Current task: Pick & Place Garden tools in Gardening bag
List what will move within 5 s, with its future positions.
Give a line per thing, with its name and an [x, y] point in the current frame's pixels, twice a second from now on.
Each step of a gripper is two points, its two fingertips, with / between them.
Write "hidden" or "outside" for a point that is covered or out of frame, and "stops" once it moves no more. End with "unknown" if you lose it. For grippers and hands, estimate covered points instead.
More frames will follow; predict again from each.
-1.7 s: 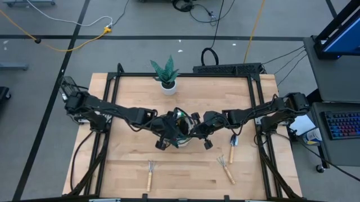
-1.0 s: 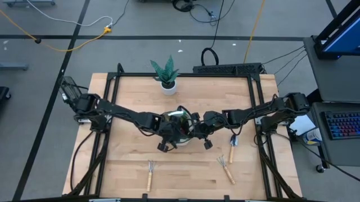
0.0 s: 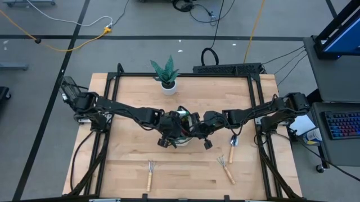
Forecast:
robot's left gripper: [176, 133]/[176, 133] [176, 134]/[176, 134] [176, 130]/[175, 133] [170, 130]/[169, 135] [159, 145]/[157, 150] [152, 161]/[152, 166] [147, 174]/[150, 178] stops
robot's right gripper: [187, 137]/[187, 137] [187, 137]/[187, 137] [187, 137]/[187, 137] [187, 138]/[186, 135] [185, 141]/[183, 135] [185, 141]/[183, 135] [185, 141]/[183, 135] [185, 141]/[183, 135] [185, 141]/[183, 135] [185, 141]/[183, 136] [186, 145]/[184, 140]

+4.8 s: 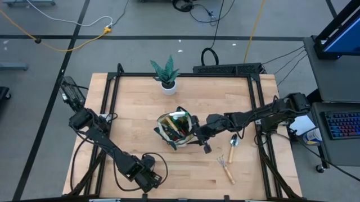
wooden-handled hand rake: [150, 176] [150, 175] [150, 175] [150, 174] hidden hidden [178, 166] [179, 164] [181, 162] [183, 159] [184, 158]
robot's left gripper: [149, 176]/[153, 178] [146, 174]/[150, 176] [146, 172]/[150, 174] [148, 171]/[151, 174] [149, 171]/[151, 173] [158, 167]/[159, 169] [176, 166]/[177, 168] [180, 163]/[181, 165] [181, 164]/[181, 165] [185, 158]/[186, 159] [186, 156]/[186, 158]
robot's right gripper: [186, 144]/[184, 138] [187, 147]/[184, 141] [187, 147]/[184, 141] [187, 147]/[184, 141] [187, 147]/[184, 141] [188, 150]/[185, 145] [192, 160]/[188, 157] [190, 158]/[187, 154] [192, 145]/[190, 141] [197, 160]/[194, 158] [193, 154]/[191, 151]

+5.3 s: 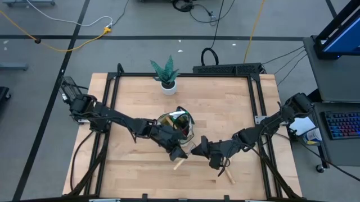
green and cream gardening bag: [175, 128] [175, 128] [175, 128] [175, 128] [175, 128] [175, 128] [176, 128] [177, 128] [177, 128] [180, 129] [182, 131]
wooden-handled hand rake: [185, 157] [188, 153] [188, 151] [188, 150] [188, 152] [185, 139] [181, 122] [178, 119] [178, 118] [179, 124] [181, 130]
robot's left gripper: [186, 157]/[187, 158] [189, 153]/[190, 154] [189, 152]/[190, 153] [189, 149]/[190, 153] [188, 142]/[185, 148] [167, 122]/[165, 129] [160, 127]/[158, 133] [163, 127]/[160, 132] [166, 129]/[165, 130] [173, 132]/[173, 133] [172, 134]/[172, 136]
robot's right gripper: [192, 152]/[191, 151] [192, 144]/[191, 143] [192, 144]/[192, 143] [194, 146]/[194, 146] [195, 152]/[195, 152] [190, 139]/[190, 139] [186, 124]/[186, 123] [182, 123]/[182, 123] [182, 122]/[182, 122] [183, 126]/[183, 126] [187, 133]/[188, 133]

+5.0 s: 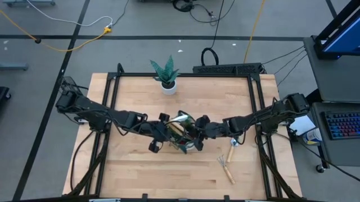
robot's left gripper: [172, 134]/[172, 136] [171, 121]/[171, 126] [168, 119]/[169, 125] [170, 121]/[170, 121] [173, 120]/[173, 120] [177, 124]/[177, 127] [183, 130]/[182, 134] [184, 133]/[183, 136] [184, 134]/[183, 137] [182, 133]/[181, 136] [179, 128]/[178, 131]
robot's right gripper: [187, 133]/[188, 133] [188, 133]/[188, 133] [189, 134]/[189, 134] [189, 135]/[189, 135] [190, 134]/[191, 133] [188, 134]/[189, 129] [191, 145]/[190, 139] [193, 142]/[192, 137] [193, 139]/[192, 139] stops

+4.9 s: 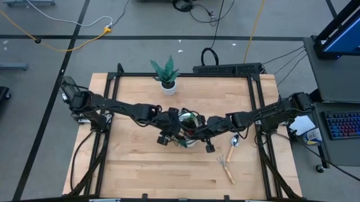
robot's left gripper: [178, 128]/[177, 131] [179, 129]/[178, 133] [179, 131]/[177, 134] [179, 132]/[178, 136] [182, 129]/[179, 136] [170, 119]/[170, 124] [156, 113]/[157, 117] [160, 117]/[161, 121] [162, 117]/[163, 120] stops
robot's right gripper: [191, 139]/[191, 139] [191, 139]/[191, 139] [191, 140]/[191, 140] [192, 141]/[191, 140] [193, 137]/[192, 132] [206, 140]/[206, 136] [220, 145]/[222, 142] [226, 149]/[230, 147] [230, 153]/[234, 152] stops

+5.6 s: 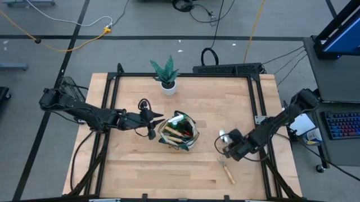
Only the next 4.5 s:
wooden-handled metal trowel: [227, 143] [215, 132] [201, 123] [197, 118] [187, 122] [179, 127] [179, 130] stops
robot's right gripper: [230, 147]/[232, 147] [216, 136]/[217, 134] [201, 124]/[201, 122] [197, 121]/[198, 119] [187, 121]/[188, 118] [179, 128]/[179, 126] [183, 132]/[183, 130] [184, 132]/[185, 129] [178, 133]/[179, 127] [178, 129]/[179, 125]

